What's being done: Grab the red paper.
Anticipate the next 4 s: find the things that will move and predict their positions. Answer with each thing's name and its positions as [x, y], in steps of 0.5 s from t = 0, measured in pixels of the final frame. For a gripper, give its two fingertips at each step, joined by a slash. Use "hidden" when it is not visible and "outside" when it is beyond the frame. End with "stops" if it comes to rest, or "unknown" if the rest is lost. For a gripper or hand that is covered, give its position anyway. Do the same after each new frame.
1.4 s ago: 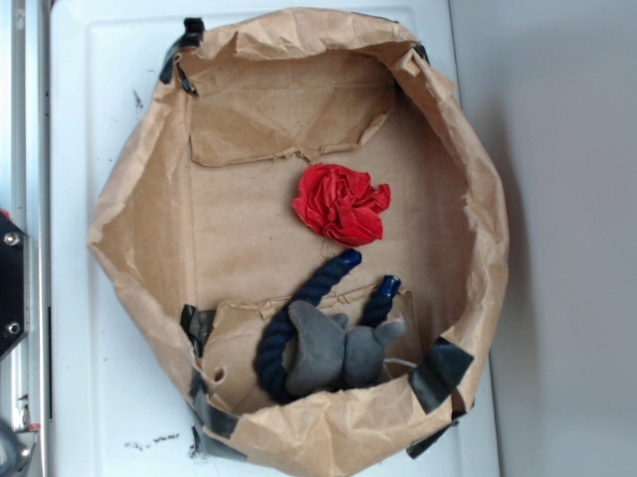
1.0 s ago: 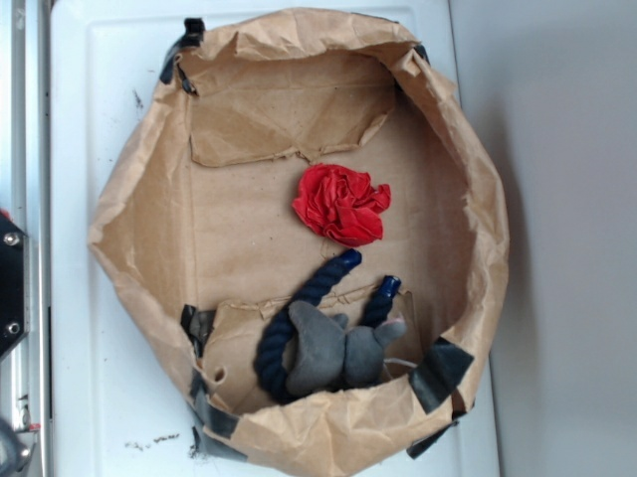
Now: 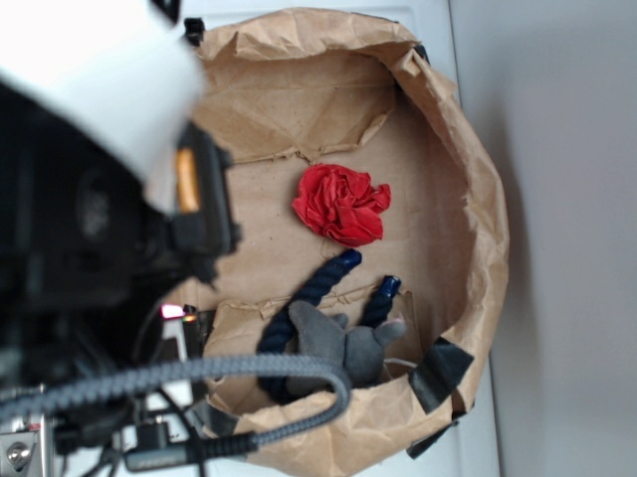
crumpled red paper: [341, 204] hidden [341, 204] [340, 204] [339, 204] [339, 204] [287, 184] [223, 160] [185, 145]
black robot gripper: [99, 189]/[105, 368] [286, 176]/[293, 314] [358, 164]/[364, 263] [357, 170]/[363, 252] [356, 176]/[362, 240] [355, 182]/[361, 229] [305, 162]/[313, 207] [243, 135]/[253, 182] [206, 119]/[217, 167]

